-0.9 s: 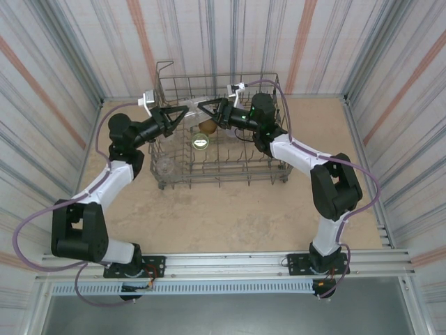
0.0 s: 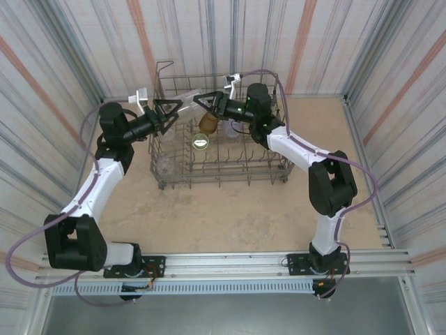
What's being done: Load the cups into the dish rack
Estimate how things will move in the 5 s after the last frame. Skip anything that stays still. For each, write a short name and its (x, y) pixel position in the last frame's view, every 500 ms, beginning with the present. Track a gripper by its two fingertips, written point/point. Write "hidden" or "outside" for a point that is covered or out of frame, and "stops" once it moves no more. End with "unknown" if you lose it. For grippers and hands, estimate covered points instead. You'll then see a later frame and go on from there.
clear plastic cup: (187, 105) (181, 100) (174, 107) (173, 113) (172, 116) (171, 119) stops
robot's left gripper: (178, 115)/(181, 103) (144, 120)/(158, 109) (126, 131)/(146, 121) (126, 134)/(146, 125) (126, 135)/(147, 126) (128, 138)/(148, 129) (129, 139)/(149, 129) (129, 140)/(149, 130) (129, 139)/(148, 129) (126, 140)/(145, 128) (117, 142)/(136, 128)
robot's right gripper: (194, 99)/(200, 104) (184, 97)/(195, 97) (172, 107)/(185, 101) (172, 114)/(185, 107) (167, 118)/(180, 111) (167, 122)/(181, 112) (168, 121)/(181, 112) (167, 123)/(182, 113) (164, 123)/(183, 112) (174, 93)/(196, 83) (204, 92)/(228, 85)

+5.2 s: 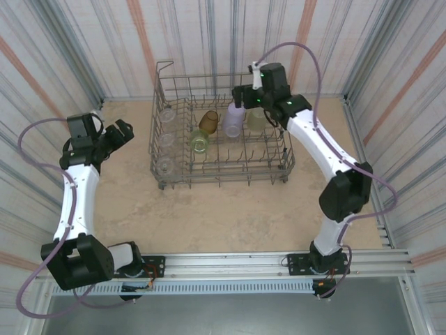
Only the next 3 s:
robot's left gripper: (112, 143)/(131, 128) (103, 153)/(122, 136) (114, 162)/(136, 150) (118, 168)/(142, 161) (123, 158)/(147, 154) (126, 155)/(150, 153) (126, 156)/(150, 153)
robot's right gripper: (233, 93)/(257, 89) (285, 115)/(310, 118) (313, 142)/(338, 151) (314, 154)/(338, 163) (313, 154)/(336, 162) (304, 154)/(327, 159) (305, 150)/(328, 155)

